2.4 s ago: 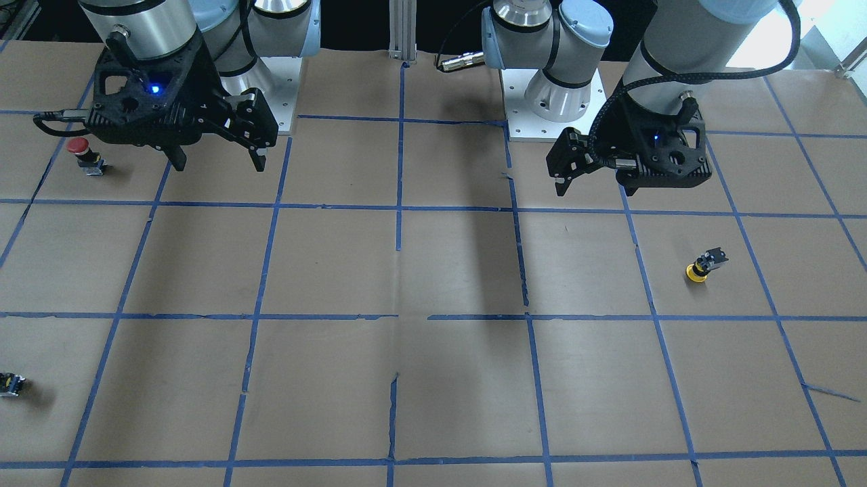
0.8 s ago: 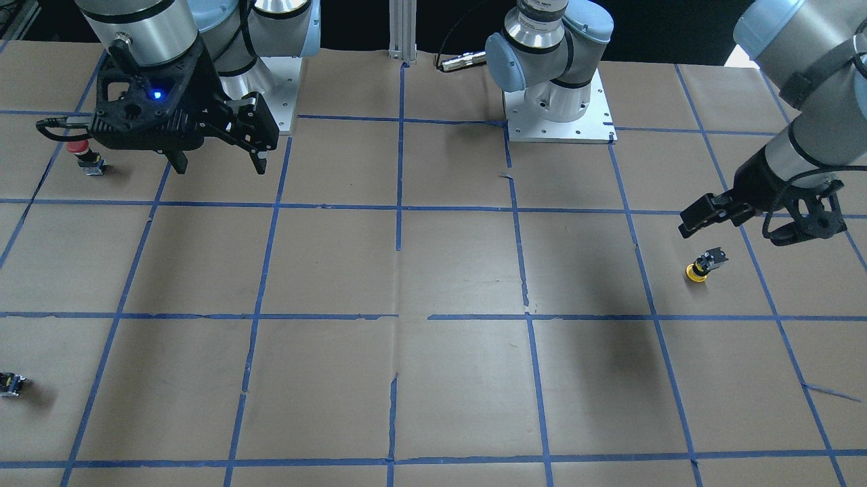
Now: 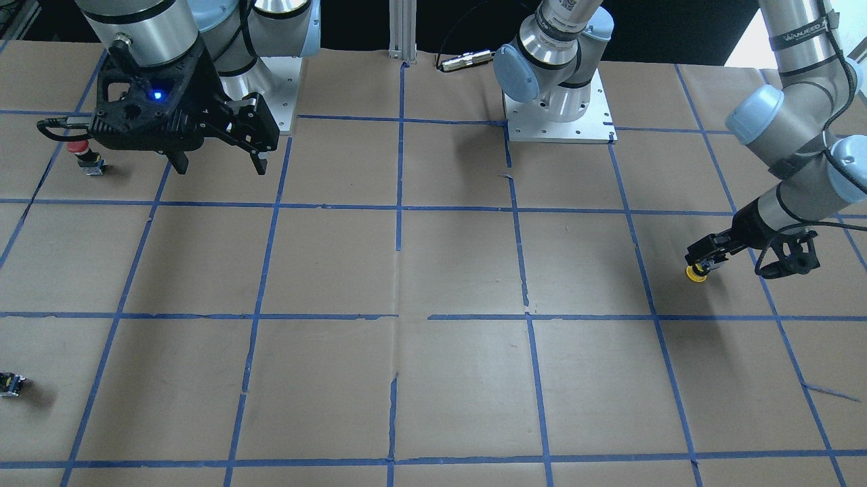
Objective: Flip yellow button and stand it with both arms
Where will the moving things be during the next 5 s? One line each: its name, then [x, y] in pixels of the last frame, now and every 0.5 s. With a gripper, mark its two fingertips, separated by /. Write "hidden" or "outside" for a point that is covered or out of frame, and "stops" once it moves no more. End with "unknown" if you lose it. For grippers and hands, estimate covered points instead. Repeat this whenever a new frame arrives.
yellow push button: [706, 265] [706, 265] [699, 267] [692, 270] [677, 270] [591, 255] [496, 206] [424, 160] [384, 126] [361, 103] [350, 91]
robot's left gripper: [727, 252]/[689, 261] [725, 255]/[689, 265] [719, 257]/[694, 263] [715, 261]/[698, 265] [694, 262]/[678, 264] [607, 249]/[593, 246] [498, 207]/[488, 192] [431, 154]/[426, 132] [397, 128]/[393, 103] [371, 103]/[369, 76] [366, 98]/[364, 69]
robot's right gripper: [260, 170]/[188, 169] [260, 169]/[188, 168] [260, 169]/[188, 168] [260, 169]/[188, 169] [260, 170]/[188, 169] [259, 170]/[187, 170] [213, 180]/[145, 178] [146, 174]/[106, 173] [105, 149]/[119, 160] [195, 101]/[215, 129] [272, 104]/[278, 135]

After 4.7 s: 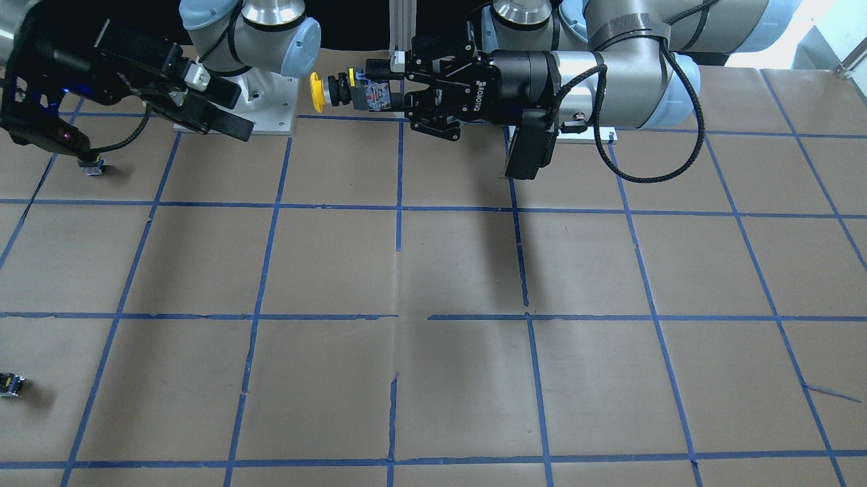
yellow push button: [351, 92] [349, 89] [349, 86] [349, 85] [348, 84] [339, 85] [319, 93] [246, 146] [175, 188] [103, 219] [65, 234]
robot's left gripper: [367, 99]/[365, 71] [366, 97]/[364, 69] [366, 95]/[363, 66] [366, 92]/[363, 63] [367, 95]/[364, 59] [381, 106]/[377, 46] [408, 136]/[398, 86] [453, 219]/[423, 194] [530, 275]/[483, 272] [607, 219]/[551, 227] [623, 184]/[562, 191]
robot's right gripper: [240, 100]/[252, 131] [296, 100]/[297, 131] [321, 78]/[319, 112] [329, 90]/[328, 106] [329, 88]/[327, 104] [325, 87]/[324, 103] [311, 91]/[297, 105] [246, 138]/[223, 149] [185, 193]/[162, 203] [108, 221]/[85, 233] [55, 235]/[30, 238]

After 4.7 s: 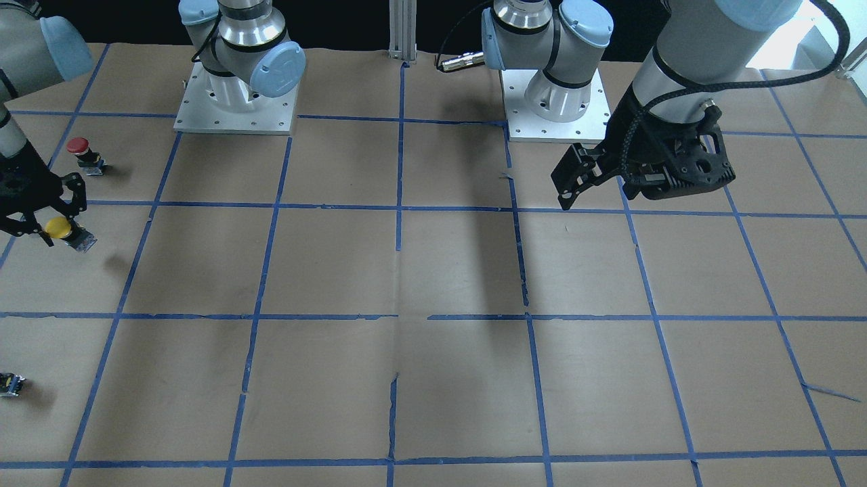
yellow push button: [69, 234] [61, 233] [53, 233] stops
robot's left gripper: [622, 196]/[564, 205] [623, 182]/[561, 187] [626, 180]/[563, 183] stops
robot's right gripper: [79, 232]/[55, 241] [47, 237]/[23, 235] [47, 237]/[26, 230] [41, 239]/[16, 232] [36, 237]/outside [11, 193]/outside [24, 143]/outside [129, 151]/[58, 145] [240, 171]/[171, 167] [265, 182]/[196, 178] [265, 185]/[195, 182]

